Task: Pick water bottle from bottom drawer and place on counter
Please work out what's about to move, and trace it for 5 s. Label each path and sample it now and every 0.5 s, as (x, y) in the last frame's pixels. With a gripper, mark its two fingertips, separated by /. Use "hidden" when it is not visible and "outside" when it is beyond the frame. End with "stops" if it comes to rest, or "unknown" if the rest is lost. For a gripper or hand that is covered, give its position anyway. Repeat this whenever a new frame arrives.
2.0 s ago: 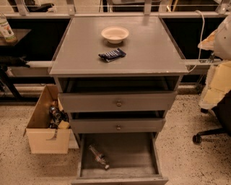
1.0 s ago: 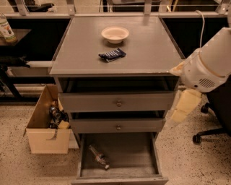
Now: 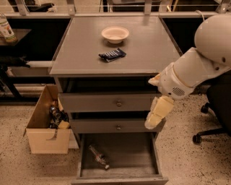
robot gripper: (148, 127)/(148, 81) (128, 134)/(132, 93) (111, 137)/(118, 100) (110, 139)/(118, 102) (109, 146)/(116, 110) (105, 153)/(114, 118) (103, 160)/(114, 126) (103, 165)/(113, 132) (101, 167)/(112, 135) (100, 166)/(111, 135) (99, 167)/(110, 136)

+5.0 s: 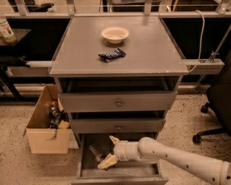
robot gripper: (99, 167)/(110, 136) (98, 167)/(110, 137) (98, 165)/(110, 137) (97, 165)/(110, 139) (95, 165)/(110, 141) (94, 164)/(111, 143) (94, 164)/(113, 144) (93, 164)/(112, 146) (92, 164)/(110, 147) (93, 162)/(106, 150) (94, 160)/(101, 152)

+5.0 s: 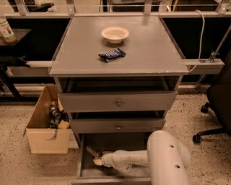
clear plastic water bottle: (96, 156) (92, 154) (90, 153) (89, 153) (90, 150) (91, 147) (92, 144) (94, 140) (97, 132) (98, 128) (97, 118)
robot gripper: (94, 160)/(101, 152) (90, 159)/(98, 150) (88, 160)/(96, 149) (87, 160)/(94, 149) (88, 157)/(95, 146) (90, 154)/(96, 142) (91, 152)/(96, 139) (93, 148)/(98, 134) (97, 141)/(103, 125) (98, 138)/(103, 122) (97, 127)/(102, 110)

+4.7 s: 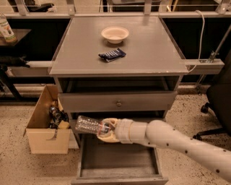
clear plastic water bottle: (98, 127) (96, 113) (99, 103) (104, 96) (110, 88) (115, 79) (124, 68) (134, 57) (141, 53) (142, 50) (144, 47)
robot gripper: (98, 137)/(103, 120) (97, 123)/(102, 105) (100, 113)/(105, 95) (105, 106)/(110, 87) (111, 98)/(116, 79) (116, 90)/(121, 71) (124, 79)/(131, 61) (133, 69)/(142, 53) (139, 65)/(150, 51) (140, 61)/(151, 49) (141, 57)/(153, 47)

